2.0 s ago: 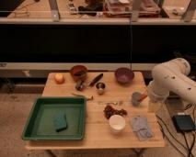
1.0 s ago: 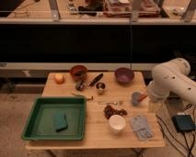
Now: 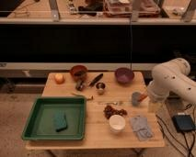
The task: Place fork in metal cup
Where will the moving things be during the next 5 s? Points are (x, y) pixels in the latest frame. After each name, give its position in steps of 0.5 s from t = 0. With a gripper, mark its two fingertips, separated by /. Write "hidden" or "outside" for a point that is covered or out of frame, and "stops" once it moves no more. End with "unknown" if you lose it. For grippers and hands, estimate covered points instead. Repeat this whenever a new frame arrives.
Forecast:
robot's right gripper: (150, 110)/(145, 92) (150, 110)/(145, 92) (150, 110)/(145, 92) (150, 110)/(145, 92) (150, 110)/(145, 92) (150, 108)/(145, 90) (135, 100)/(129, 83) (127, 102)/(122, 86) (122, 102)/(117, 86) (121, 101)/(115, 86) (120, 103)/(115, 88)

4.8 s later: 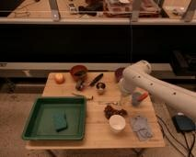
robot's right gripper: (121, 102)/(116, 86) (120, 104)/(115, 89) (123, 107)/(118, 94) (125, 108)/(120, 95) (124, 108)/(120, 95) (122, 108)/(118, 95) (121, 108)/(117, 95) (121, 109)/(118, 95) (121, 109)/(117, 95) (121, 109)/(117, 95) (121, 106)/(118, 98)

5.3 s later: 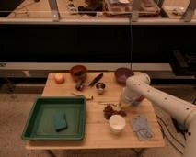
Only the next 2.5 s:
silver fork: (111, 104) (111, 102) (111, 102) (118, 97) (121, 93) (121, 91)
robot's right gripper: (120, 103)/(119, 101) (119, 103)/(119, 102) (120, 103)/(120, 102) (122, 96)/(122, 95) (124, 92)/(123, 90) (124, 90)/(123, 89)

